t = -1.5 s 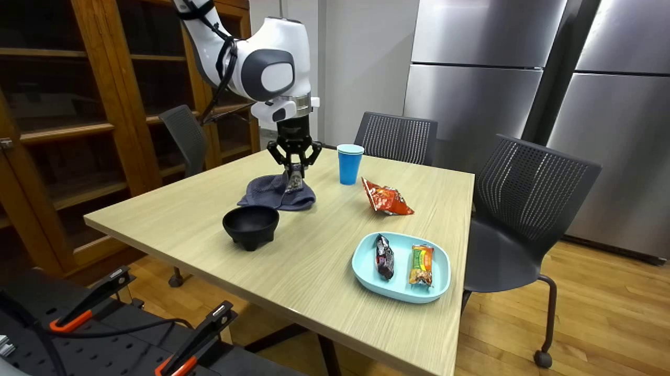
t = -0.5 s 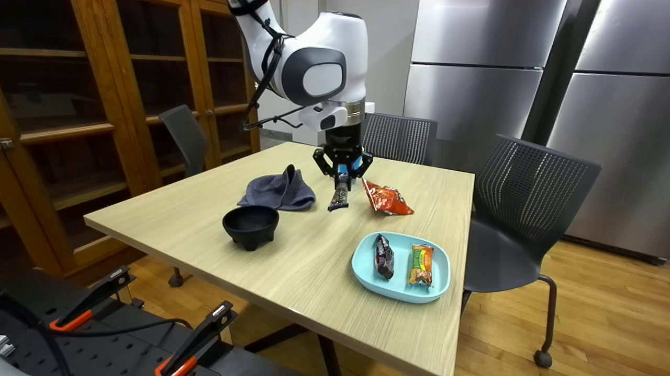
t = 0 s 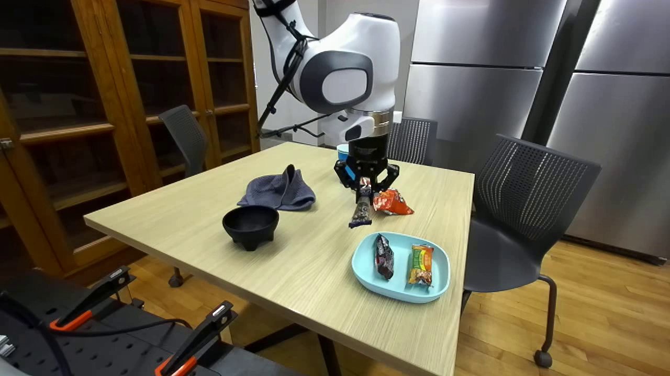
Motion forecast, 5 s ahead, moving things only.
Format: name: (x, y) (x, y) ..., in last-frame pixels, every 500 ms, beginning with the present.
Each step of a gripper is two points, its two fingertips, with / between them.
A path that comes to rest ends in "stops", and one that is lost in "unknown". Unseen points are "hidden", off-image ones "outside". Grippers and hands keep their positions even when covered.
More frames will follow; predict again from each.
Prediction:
blue and clear wrapped nut bar: (362, 206) (376, 219) (389, 233) (402, 247) (400, 263) stops
gripper: (359, 203)/(371, 204) (375, 219)/(387, 220) (388, 237)/(401, 239) (397, 242)/(410, 244) (391, 236)/(422, 240) (359, 210)/(397, 213) (323, 193)/(357, 193) (300, 185)/(332, 182) (298, 193)/(327, 188) (297, 202)/(324, 195) (299, 204)/(322, 197)

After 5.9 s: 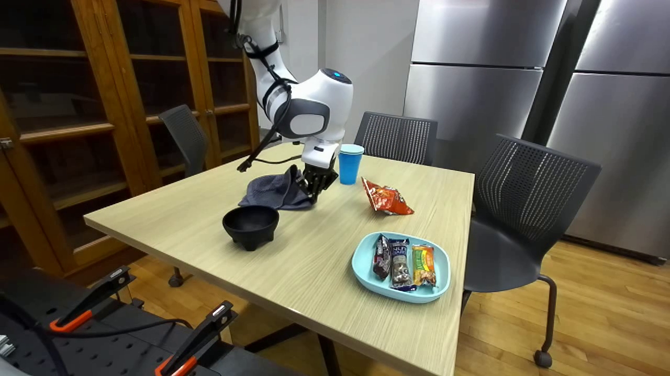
dark blue towel: (280, 191) (282, 189) (291, 186) (299, 184) (308, 180) (316, 177) (321, 178) (327, 179) (333, 180) (337, 186) (341, 193)
gripper: (311, 203)/(312, 202) (314, 188)/(315, 188) (324, 171)/(325, 171) (331, 161)/(332, 160) (335, 141)/(336, 140) (341, 135)/(342, 134) (347, 137)/(349, 136) (354, 132)/(356, 131) (357, 133)/(358, 132) (363, 145)/(365, 144) (375, 161)/(377, 160)

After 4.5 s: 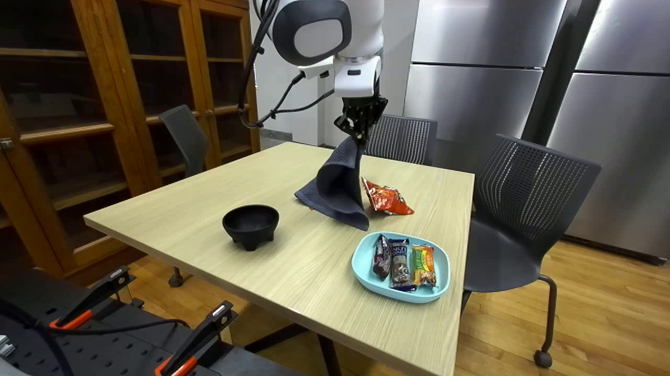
dark blue towel: (337, 186) (341, 193) (349, 195) (360, 193) (371, 191) (380, 187) (382, 182) (380, 175) (369, 163) (359, 153) (366, 159)
gripper: (363, 143)/(364, 142) (374, 161)/(376, 160) (382, 157)/(383, 156) (393, 143)/(395, 142) (408, 133)/(410, 131) (419, 123)/(421, 122) (416, 111)/(418, 110) (406, 103)/(409, 102) (390, 103)/(392, 103) (385, 93)/(388, 93) (389, 94)/(392, 94)

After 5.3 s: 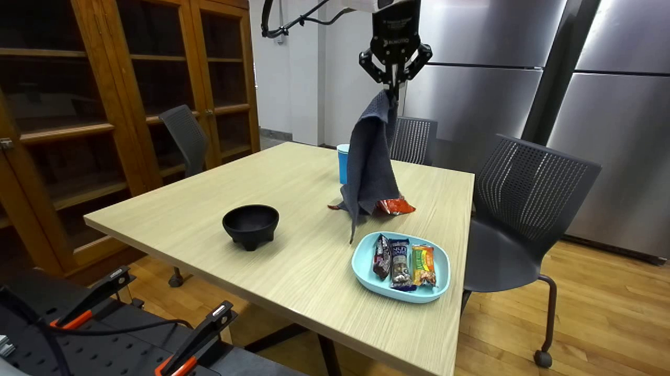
dark blue towel: (370, 163) (376, 167) (375, 171) (374, 173) (377, 174) (380, 174) (380, 177) (378, 183) (381, 195) (389, 206) (398, 208)
gripper: (394, 100)/(396, 100) (400, 104)/(402, 103) (400, 102)/(403, 102) (400, 110)/(403, 110) (408, 104)/(411, 103) (416, 101)/(419, 101) (409, 106)/(412, 106) (407, 111)/(410, 110) (413, 129)/(417, 129) (427, 151)/(430, 151) (449, 152)/(452, 152)

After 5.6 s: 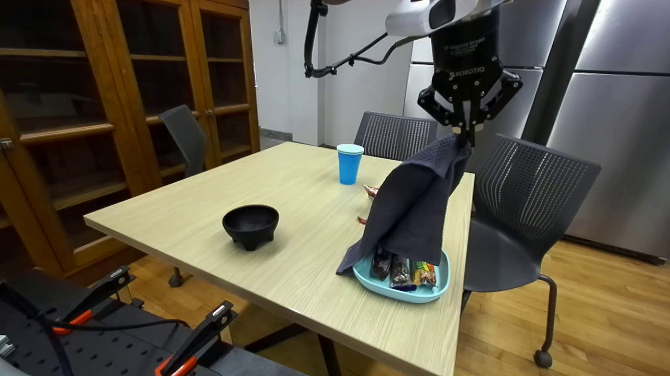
dark blue towel: (408, 210) (414, 223) (420, 235) (419, 245) (416, 252) (413, 257) (409, 260) (406, 262) stops
gripper: (468, 147)/(471, 146) (487, 159)/(491, 158) (489, 172)/(492, 171) (466, 195)/(469, 194) (454, 206)/(457, 206) (429, 225)/(432, 225) (416, 238)/(419, 238) (405, 244)/(408, 243) (401, 247)/(403, 246) (395, 257)/(398, 256) (393, 262)/(396, 262)

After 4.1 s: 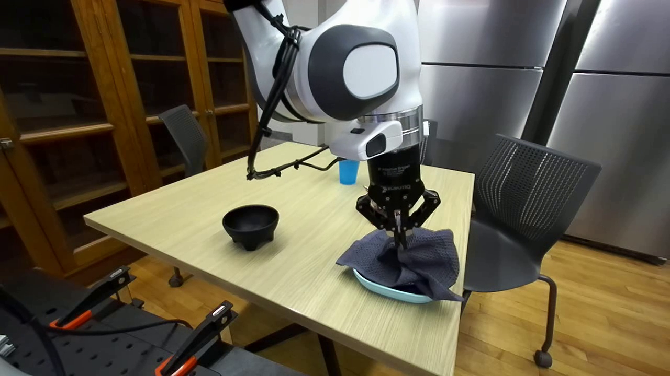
gripper: (398, 248)/(401, 248) (395, 259)/(398, 259) (390, 261)/(400, 261) (385, 238)/(427, 237) (380, 220)/(433, 218) (357, 188)/(405, 193) (336, 174)/(382, 183) (316, 173)/(361, 185) stops

